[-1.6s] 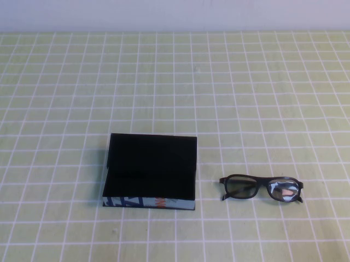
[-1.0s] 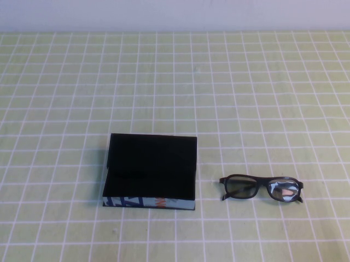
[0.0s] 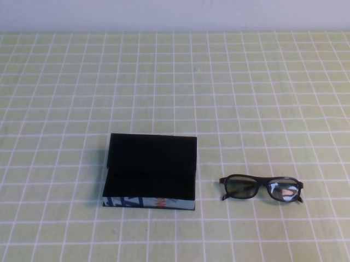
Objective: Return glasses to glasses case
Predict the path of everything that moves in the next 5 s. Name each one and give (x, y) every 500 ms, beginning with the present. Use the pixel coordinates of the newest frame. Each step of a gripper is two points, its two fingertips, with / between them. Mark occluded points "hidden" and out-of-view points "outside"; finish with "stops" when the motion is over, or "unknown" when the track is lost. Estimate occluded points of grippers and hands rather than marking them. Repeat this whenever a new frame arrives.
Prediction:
black-framed glasses: (261, 188) (261, 188) (261, 188) (261, 188) (261, 188) (261, 188) (261, 188) (263, 189) (220, 170) (165, 146) (147, 171)
robot's left gripper: outside outside outside outside outside outside outside (1, 153)/(1, 153) (3, 156)/(3, 156) stops
robot's right gripper: outside outside outside outside (336, 136)/(336, 136) (265, 184)/(272, 168) (262, 196)/(266, 175) (263, 190)/(264, 186) (249, 165)/(249, 164) (166, 152)/(166, 151) (149, 178)/(149, 177)

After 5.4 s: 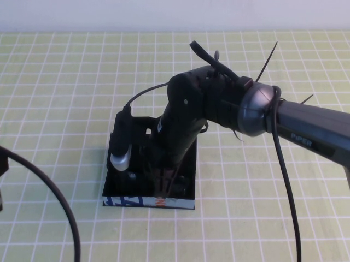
black-framed glasses: (151, 182) (152, 185) (152, 185) (152, 185) (152, 187) (151, 190) (150, 191) hidden hidden hidden hidden
black glasses case: (150, 171) (150, 171) (150, 171) (150, 171) (151, 172) (151, 177) (150, 182) (150, 186) (149, 190) stops
robot's left gripper: (3, 160)/(3, 160) (41, 198)/(41, 198) (105, 228)/(105, 228) (124, 219)/(124, 219) (121, 215)/(121, 215) (120, 213)/(120, 213) (126, 204)/(126, 204) (70, 199)/(70, 199) (42, 180)/(42, 180) outside outside
robot's right gripper: (149, 180)/(150, 176) (156, 122)/(156, 121) (176, 100)/(176, 100) (180, 122)/(180, 122) (180, 136)/(180, 136) (161, 141)/(161, 141) (142, 169)/(142, 169) (145, 179)/(145, 179) (162, 152)/(162, 152) (252, 43)/(252, 43) outside

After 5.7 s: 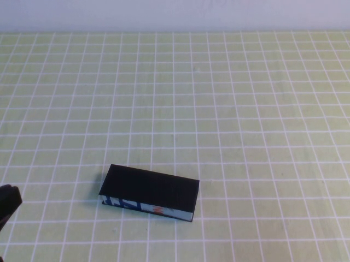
robot's left gripper: (16, 194)/(16, 194) (16, 194)/(16, 194) (24, 206)/(24, 206) outside outside outside stops

